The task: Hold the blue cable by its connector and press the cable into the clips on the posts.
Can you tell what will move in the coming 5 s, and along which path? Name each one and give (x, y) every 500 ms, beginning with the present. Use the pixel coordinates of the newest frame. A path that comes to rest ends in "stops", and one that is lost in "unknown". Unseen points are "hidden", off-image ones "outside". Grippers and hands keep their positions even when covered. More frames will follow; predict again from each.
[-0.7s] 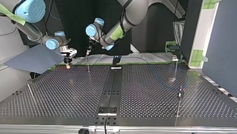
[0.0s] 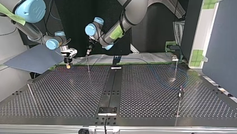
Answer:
robot's left gripper: (89, 52) (88, 53) (92, 57) (97, 55) (100, 52) (102, 50) (105, 50) (108, 49) (115, 46) (121, 40) (125, 34)
robot's right gripper: (70, 66) (70, 65) (71, 66) (72, 66) (72, 66) (73, 66) (74, 66) (75, 66) (75, 66) (75, 66) (73, 65)

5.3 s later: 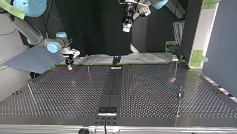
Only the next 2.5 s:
robot's left gripper: (126, 31) (131, 24) (133, 21) stops

